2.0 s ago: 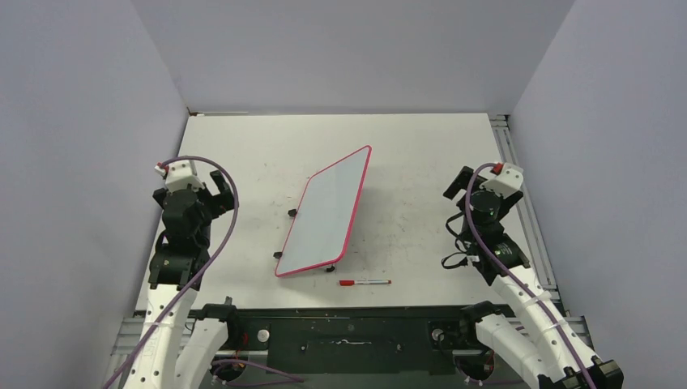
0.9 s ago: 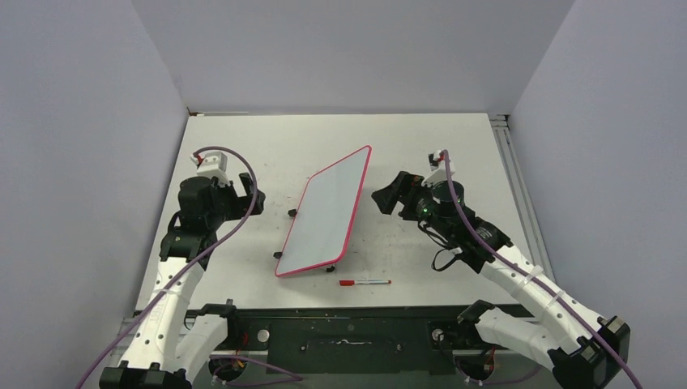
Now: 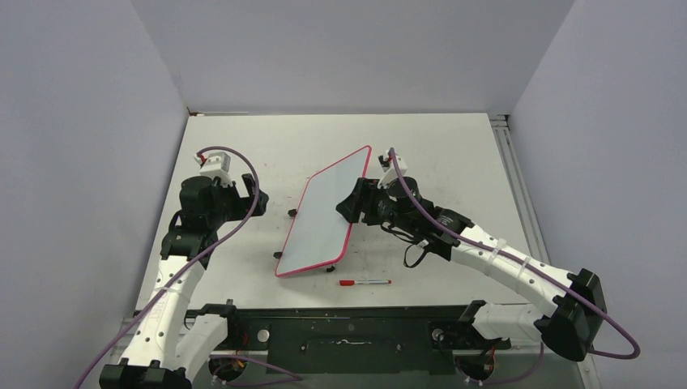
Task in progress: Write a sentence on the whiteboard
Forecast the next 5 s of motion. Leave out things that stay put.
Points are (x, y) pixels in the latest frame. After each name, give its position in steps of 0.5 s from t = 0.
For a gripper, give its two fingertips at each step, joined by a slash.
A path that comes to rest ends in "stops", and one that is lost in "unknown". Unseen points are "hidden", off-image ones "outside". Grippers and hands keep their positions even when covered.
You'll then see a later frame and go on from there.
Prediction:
red-framed whiteboard: (324, 214) (317, 215) (312, 225) (313, 226) (315, 225) (319, 220) (327, 208) (339, 200) (347, 199) stops
robot's left gripper: (235, 199)/(267, 196) (236, 199)/(267, 196) (245, 203)/(274, 199) (260, 236)/(283, 225) (263, 250)/(275, 243) (275, 249)/(284, 244) (295, 248)/(302, 245) (313, 244)/(319, 243) (312, 239)/(325, 241) (316, 236)/(326, 240) (318, 235)/(323, 238)
robot's right gripper: (338, 207)/(357, 206) (341, 205)/(344, 205) (335, 206)/(338, 205) (335, 203)/(338, 201) (337, 202)/(340, 200) (339, 196)/(342, 194) (344, 177)/(347, 175) (361, 167)/(364, 165) (369, 171)/(372, 169) stops

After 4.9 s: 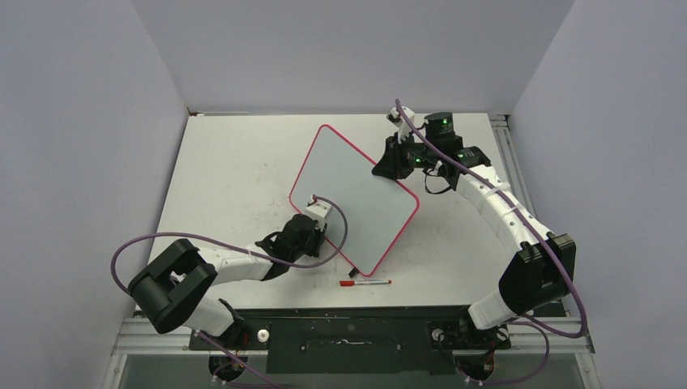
red-framed whiteboard: (351, 200) (350, 199) (350, 198) (349, 196) (349, 194) (346, 193) (340, 194) (336, 194) (335, 187) stops
robot's left gripper: (318, 236)/(323, 238) (317, 235)/(321, 237) (313, 233)/(318, 234) (310, 231)/(315, 232) (311, 231)/(316, 232) (310, 232)/(315, 233) (308, 239)/(313, 239) (309, 242)/(314, 242) (317, 238)/(321, 237) (314, 238)/(328, 237) (318, 247)/(344, 256)
robot's right gripper: (373, 172)/(375, 170) (369, 168)/(371, 166) (370, 166)/(372, 164) (368, 163)/(370, 161) (362, 165)/(373, 152) (370, 155)/(391, 142) (394, 134)/(423, 127) (406, 159)/(435, 157) (412, 161)/(442, 161) (416, 159)/(447, 159) (419, 163)/(451, 162)

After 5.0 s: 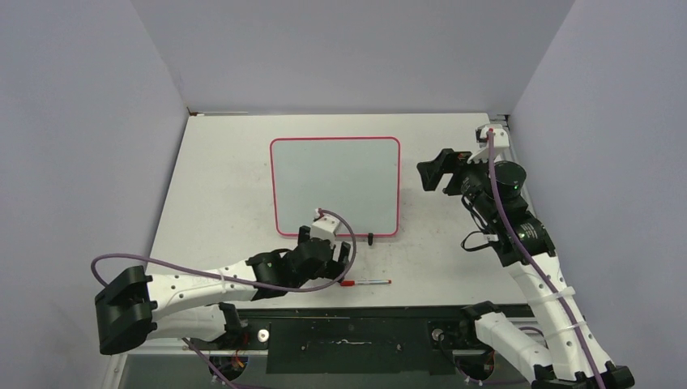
white marker pen: (366, 283) (366, 283) (366, 283) (366, 280) (363, 286) (360, 263) (361, 236) (361, 249) stops
red marker cap: (347, 283) (347, 283) hidden hidden hidden hidden (341, 246) (341, 259) stops
robot's left gripper: (322, 250)/(347, 261) (339, 276)/(352, 293) (345, 276)/(355, 289) (350, 281)/(355, 288) (349, 290)/(351, 292) (345, 272)/(347, 274) (345, 243)/(346, 245) (347, 255)/(348, 258) stops
robot's right gripper: (420, 164)/(451, 162) (421, 167)/(453, 163) (421, 169)/(453, 164) (421, 170)/(453, 165) (421, 181)/(452, 177) (396, 211)/(418, 206) (378, 229)/(386, 219) (365, 239)/(367, 234) (362, 248)/(363, 244) (362, 255)/(362, 253) (360, 255)/(360, 253)

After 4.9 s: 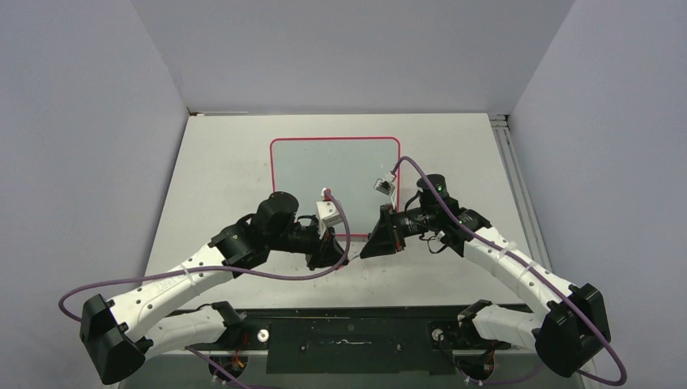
white marker pen: (361, 255) (362, 238) (351, 204) (343, 204) (341, 205) (341, 209) (347, 203) (366, 193) (378, 186) stops
red marker cap: (340, 264) (341, 243) (327, 204) (318, 203) (317, 205) (316, 209) (308, 205) (302, 215) hidden hidden hidden
robot's left gripper: (348, 258)/(348, 260) (334, 230)/(346, 249) (317, 201)/(330, 212) (323, 202)/(327, 206) (322, 204)/(323, 206) (321, 205)/(322, 206) (313, 203)/(313, 205) (303, 205)/(305, 207) (324, 257)/(327, 257) (341, 264)/(344, 264) (340, 264)/(348, 265)
robot's right gripper: (360, 255)/(361, 253) (360, 243)/(361, 241) (349, 205)/(350, 202) (341, 206)/(341, 203) (339, 208)/(339, 206) (340, 210)/(340, 207) (349, 208)/(349, 206) (368, 198)/(370, 196) (381, 187)/(384, 185) stops

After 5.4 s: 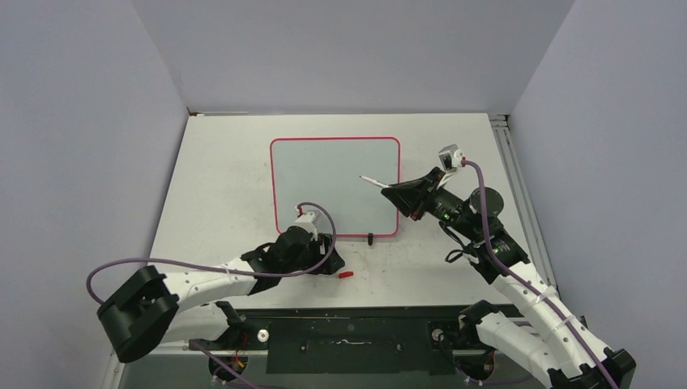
white marker pen: (383, 186) (381, 185) (377, 185) (369, 189) (367, 191) (368, 193) (360, 201) (342, 207) (328, 194) (317, 184) (312, 182)
robot's left gripper: (325, 260)/(343, 262) (275, 204)/(300, 203) (262, 172)/(279, 171) (265, 148)/(278, 148) (277, 149)/(282, 149) (280, 160)/(284, 161) (283, 171)/(287, 172) (285, 176)/(289, 177) stops
robot's right gripper: (383, 189)/(386, 186) (384, 187)/(386, 185) (375, 189)/(378, 186) (370, 192)/(372, 189) (368, 195)/(370, 192) (370, 197)/(373, 194) (370, 198)/(372, 195) (337, 214)/(341, 211) (322, 193)/(326, 191) (311, 185)/(315, 183) (306, 183)/(310, 180)

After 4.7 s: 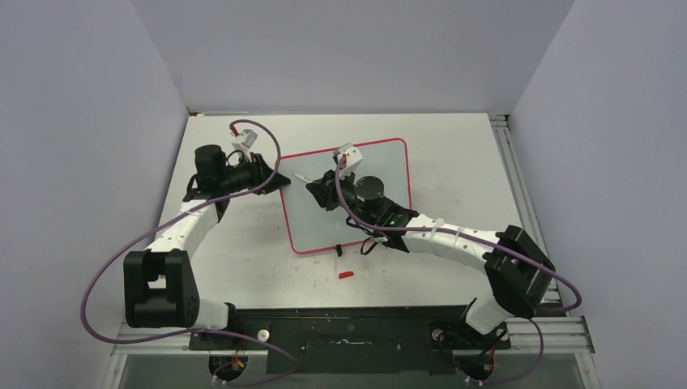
robot's right gripper: (308, 185)/(312, 183) (305, 181)/(309, 179) (306, 182)/(309, 180) (310, 191)/(314, 189) (312, 197)/(316, 195) (313, 198)/(317, 196) (307, 185)/(311, 183) (304, 184)/(308, 182) (306, 181)/(310, 179) (313, 183)/(318, 181) (314, 185)/(318, 183)

